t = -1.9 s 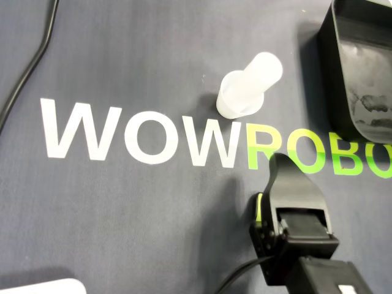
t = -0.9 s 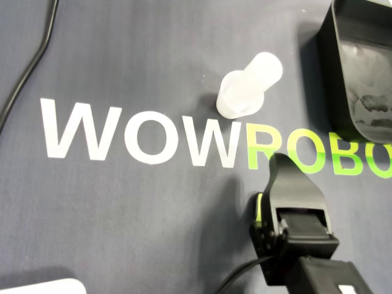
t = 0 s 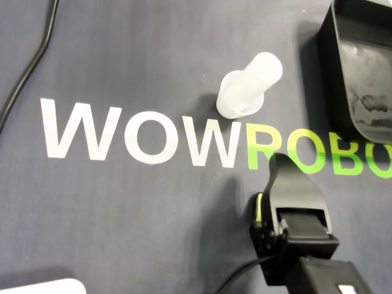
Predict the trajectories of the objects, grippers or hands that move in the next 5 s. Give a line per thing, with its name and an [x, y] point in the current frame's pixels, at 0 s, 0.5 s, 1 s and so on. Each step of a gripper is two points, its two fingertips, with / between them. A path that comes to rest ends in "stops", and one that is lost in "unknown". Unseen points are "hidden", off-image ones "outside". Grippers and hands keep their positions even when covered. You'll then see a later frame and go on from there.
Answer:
gripper: [257, 173]/[253, 196] [257, 173]/[253, 196] [257, 173]/[253, 196] [257, 173]/[253, 196] [261, 169]/[255, 192] [292, 102]/[288, 129] [295, 41]/[323, 55] [257, 47]/[287, 54] [232, 50]/[260, 55] [224, 59]/[250, 63] [235, 61]/[248, 63]

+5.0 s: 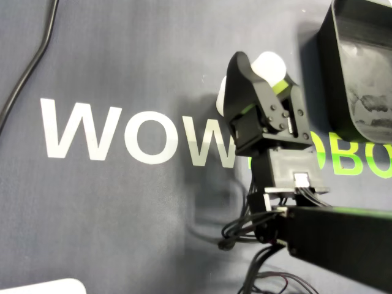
white cylindrical bottle: [255, 81] [258, 86] [277, 73] hidden hidden hidden hidden [343, 16] [314, 30] [279, 48] [261, 66]
gripper: [235, 61]/[248, 63] [237, 65]/[242, 66] [257, 41]/[261, 43] outside outside outside outside outside [263, 3]/[268, 3] [238, 29]/[243, 30] [238, 53]/[243, 53]

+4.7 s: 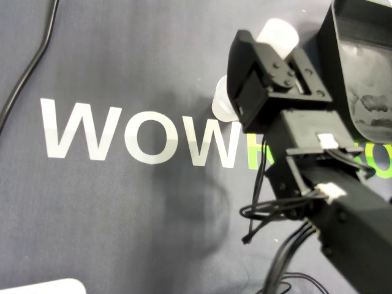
white cylindrical bottle: [265, 55] [258, 74] [252, 92] stops
gripper: [236, 38]/[241, 39] [234, 55]/[247, 57] outside [335, 10]/[329, 44] [284, 128]/[273, 154] [261, 176]/[253, 199] [259, 175]/[253, 196] stops

